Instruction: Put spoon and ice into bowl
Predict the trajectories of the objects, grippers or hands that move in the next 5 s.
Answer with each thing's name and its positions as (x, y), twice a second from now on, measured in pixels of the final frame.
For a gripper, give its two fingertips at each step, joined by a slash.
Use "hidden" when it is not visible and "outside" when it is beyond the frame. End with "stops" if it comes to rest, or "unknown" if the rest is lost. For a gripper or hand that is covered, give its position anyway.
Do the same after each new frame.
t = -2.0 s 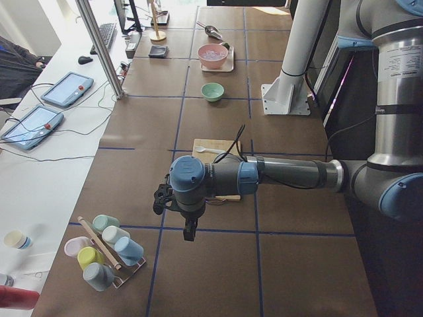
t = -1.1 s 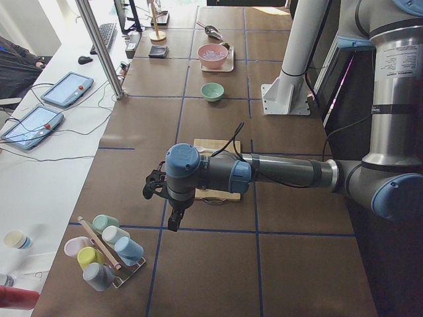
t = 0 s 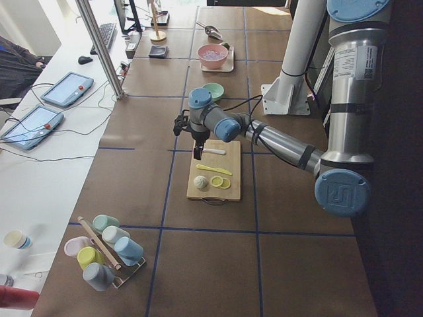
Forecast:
white plastic spoon: (209, 151) (209, 151) (209, 151) (209, 151) (209, 151) (209, 150) (209, 146) (209, 142) (214, 119) (217, 102) (217, 96)
robot's left gripper: (196, 163)/(201, 146) (206, 153)/(210, 139) (203, 156)/(207, 143) (202, 157)/(206, 145) (204, 156)/(208, 144) (206, 156)/(209, 146) (207, 153)/(208, 150) (207, 148)/(208, 146) (212, 119)/(213, 117) (216, 97)/(217, 95) (215, 89)/(216, 88)

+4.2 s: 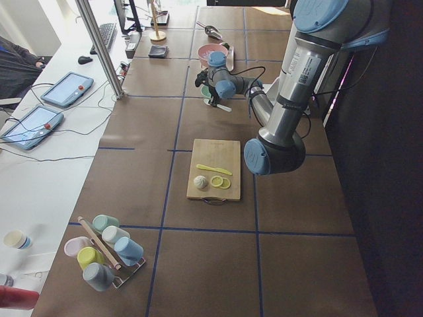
white plastic spoon: (217, 105) (217, 99) (217, 93) stops
robot's left gripper: (215, 107)/(217, 105) (215, 91)/(216, 89) (215, 91)/(217, 87) (210, 94)/(216, 84) (200, 107)/(209, 97) (188, 136)/(196, 123) (187, 182)/(194, 163) (205, 224)/(206, 200) (209, 230)/(209, 206) stops
robot's right gripper: (217, 5)/(216, 1) (217, 5)/(216, 1) (217, 5)/(216, 1) (216, 5)/(216, 1) (216, 5)/(215, 0) (213, 5)/(212, 0) (208, 6)/(207, 2) (205, 11)/(203, 6) (203, 20)/(201, 16) (209, 42)/(207, 35) (213, 53)/(211, 45)

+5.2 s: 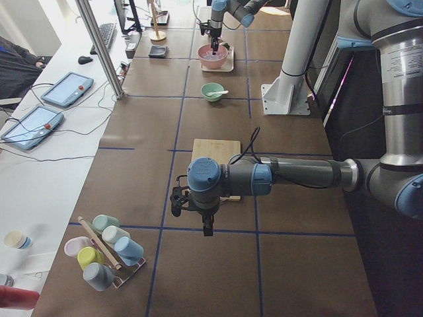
clear ice cube: (211, 57) (211, 57) (211, 57) (211, 57) (211, 65) (210, 78) (210, 88) (210, 92) stops
robot's right gripper: (214, 54)/(212, 47) (214, 56)/(213, 50) (214, 55)/(213, 52) (212, 55)/(211, 53) (212, 65)/(213, 62) (210, 81)/(211, 79) (209, 88)/(211, 86) (211, 92)/(213, 88) (208, 92)/(213, 83) (196, 74)/(201, 65) (183, 43)/(185, 35)

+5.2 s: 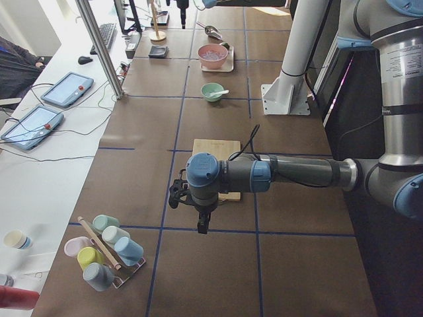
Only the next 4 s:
robot's left gripper: (205, 228)/(210, 204) (206, 230)/(211, 206) (207, 230)/(211, 206) (211, 231)/(215, 207) (213, 233)/(217, 208) stops
robot's right gripper: (183, 32)/(183, 24) (193, 14)/(191, 7) (208, 3)/outside (215, 3)/outside stops

